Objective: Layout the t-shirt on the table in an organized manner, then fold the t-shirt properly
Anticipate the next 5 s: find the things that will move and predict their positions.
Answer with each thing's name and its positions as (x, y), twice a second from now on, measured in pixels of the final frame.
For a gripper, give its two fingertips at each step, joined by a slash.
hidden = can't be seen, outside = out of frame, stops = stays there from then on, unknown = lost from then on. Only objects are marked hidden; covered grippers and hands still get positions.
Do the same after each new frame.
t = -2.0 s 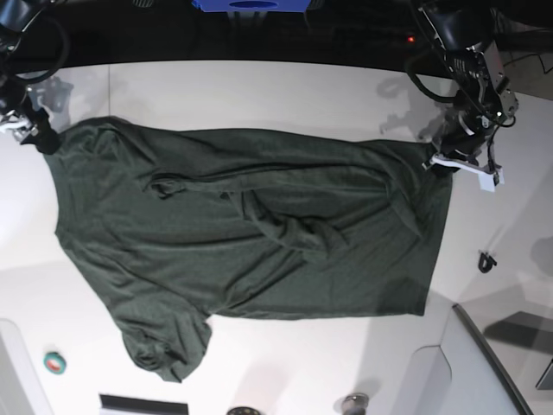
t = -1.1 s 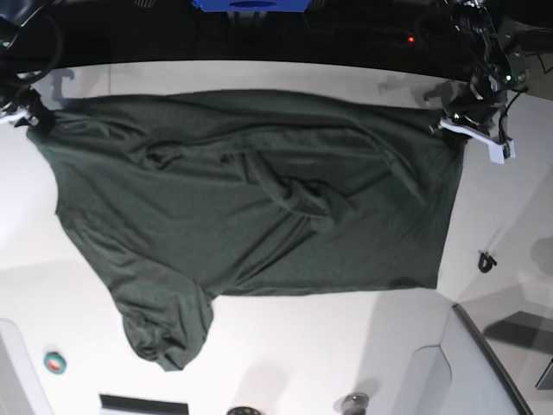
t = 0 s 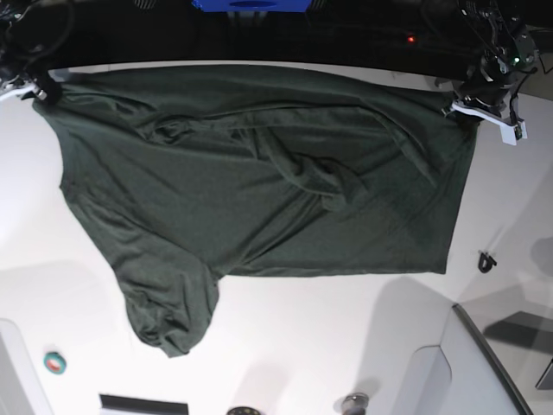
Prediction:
dark green t-shirt: (247, 180) (249, 178) (249, 178) (249, 178) (249, 178) (250, 178) (252, 177) (257, 176) (261, 175) stops
robot's left gripper: (466, 126)/(464, 127) (465, 125)/(464, 126) (501, 111)/(469, 130) (545, 121)/(514, 142) (547, 111)/(516, 128) (546, 112)/(515, 128) (525, 125)/(490, 136) (509, 187)/(473, 197) (474, 256)/(437, 263) (471, 256)/(436, 268) (454, 237)/(445, 241)
robot's right gripper: (54, 107)/(54, 106) (57, 107)/(51, 99) (50, 123)/(40, 109) (81, 247)/(62, 243) (108, 244)/(89, 238) (110, 237)/(109, 237) (121, 249)/(121, 249) (144, 225)/(143, 225) (150, 195)/(149, 196) (153, 192)/(153, 193) (154, 193)/(153, 193)

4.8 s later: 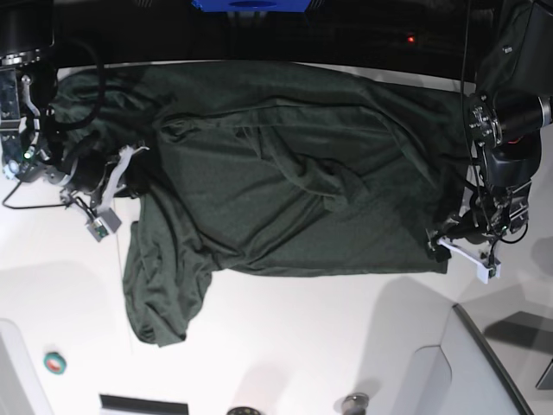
dark green t-shirt: (262, 174) (263, 173) (261, 167) (260, 166) (261, 166) (261, 167) (267, 177) (273, 187) (267, 182) (259, 165) (257, 162)
robot's left gripper: (466, 239)/(431, 251) (450, 235)/(449, 236) (470, 210)/(469, 210) (497, 196)/(466, 202) (490, 220)/(463, 232) (458, 232)/(457, 233) (478, 275)/(477, 276) (474, 285)/(473, 286) (475, 272)/(474, 273) (494, 206)/(493, 206) (466, 163)/(464, 164)
robot's right gripper: (154, 192)/(153, 193) (154, 193)/(153, 193) (154, 194)/(153, 195) (154, 195)/(153, 196) (153, 199)/(152, 200) (153, 199)/(152, 199) (144, 234)/(143, 234) (118, 280)/(117, 280) (111, 260)/(110, 260) (117, 220)/(116, 220) (104, 186)/(103, 186)

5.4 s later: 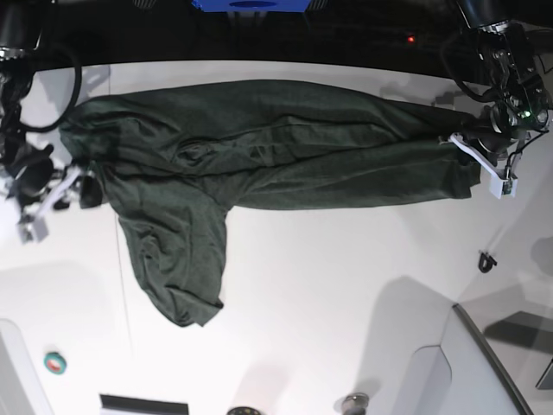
dark green t-shirt: (256, 162) (256, 162) (256, 162) (256, 159) (257, 154) (257, 150) (257, 150) (257, 150) (260, 149) (264, 146) (264, 146)
robot's left gripper: (464, 160)/(462, 161) (458, 157)/(456, 157) (459, 156)/(457, 156) (459, 157)/(458, 157) (460, 159)/(459, 159) (460, 159)/(459, 159) (460, 157)/(459, 157) (460, 157)/(459, 157) (467, 153)/(465, 153) (468, 155)/(467, 156) (489, 167)/(461, 167)
robot's right gripper: (103, 209)/(76, 211) (150, 289)/(122, 287) (142, 267)/(122, 265) (139, 274)/(138, 274) (191, 198)/(190, 199) (222, 136)/(212, 145) (163, 248)/(135, 256) (169, 240)/(165, 240) (219, 215)/(217, 216) (317, 173)/(316, 175) (256, 209)/(231, 235)

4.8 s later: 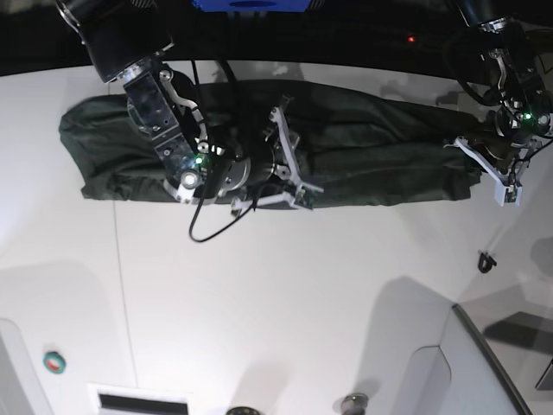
robot's left gripper: (480, 168)/(469, 168) (500, 177)/(463, 176) (482, 159)/(446, 160) (481, 154)/(446, 155) (531, 140)/(499, 146) (523, 146)/(486, 157) (483, 150)/(450, 161) (507, 152)/(473, 164) (484, 163)/(449, 177) (458, 164)/(434, 171) (469, 166)/(466, 167)
robot's right gripper: (311, 146)/(301, 166) (126, 235)/(98, 244) (126, 209)/(125, 209) (103, 196)/(102, 196) (122, 205)/(121, 206) (182, 159)/(181, 159) (177, 159)/(176, 159) stops

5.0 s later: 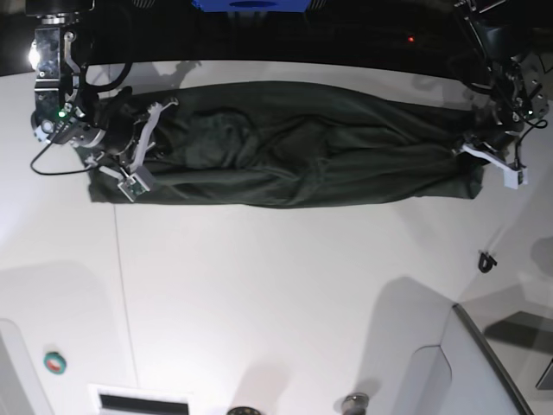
dark green t-shirt: (274, 147) (313, 147) (288, 146) (282, 147) (277, 147) (276, 147) stops
robot's left gripper: (469, 166)/(466, 167) (474, 164)/(471, 164) (370, 171)/(366, 170) (326, 184)/(322, 183) (322, 181)/(318, 180) (313, 178)/(308, 176) (305, 185)/(271, 167) (348, 170)/(348, 170) (340, 143)/(340, 143) (251, 131)/(251, 131) (338, 166)/(338, 166)
robot's right gripper: (177, 155)/(177, 155) (177, 155)/(177, 155) (178, 150)/(177, 151) (178, 150)/(177, 151) (178, 151)/(177, 151) (178, 152)/(177, 152) (178, 152)/(178, 152) (178, 151)/(177, 151) (173, 154)/(172, 155) (166, 155)/(165, 156) (167, 154)/(166, 154)

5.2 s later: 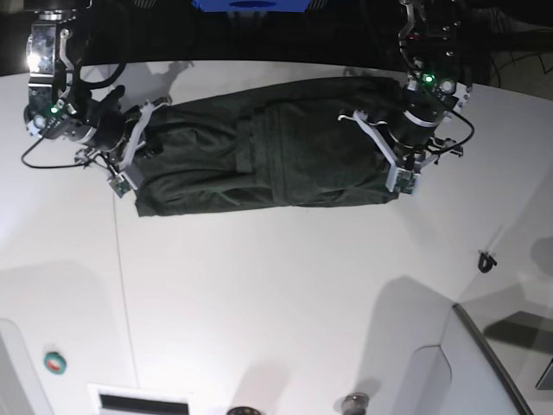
dark green t-shirt: (272, 146) (272, 146) (272, 146) (268, 148) (261, 150) (258, 153) (261, 156) (276, 157) (301, 156) stops
robot's left gripper: (382, 169)/(381, 169) (506, 144)/(492, 146) (516, 132)/(489, 138) (440, 163)/(409, 161) (400, 183)/(368, 177) (400, 194)/(367, 186) (390, 176)/(358, 169) (381, 176)/(350, 168) (373, 176)/(340, 167) (371, 173)/(338, 164) (360, 173)/(328, 163)
robot's right gripper: (167, 154)/(166, 155) (141, 172)/(121, 178) (134, 182)/(110, 174) (166, 166)/(144, 160) (176, 170)/(153, 164) (188, 162)/(169, 159) (186, 157)/(185, 157) (221, 183)/(219, 183) (305, 168)/(303, 168) (321, 177)/(319, 178) (327, 173)/(325, 173)

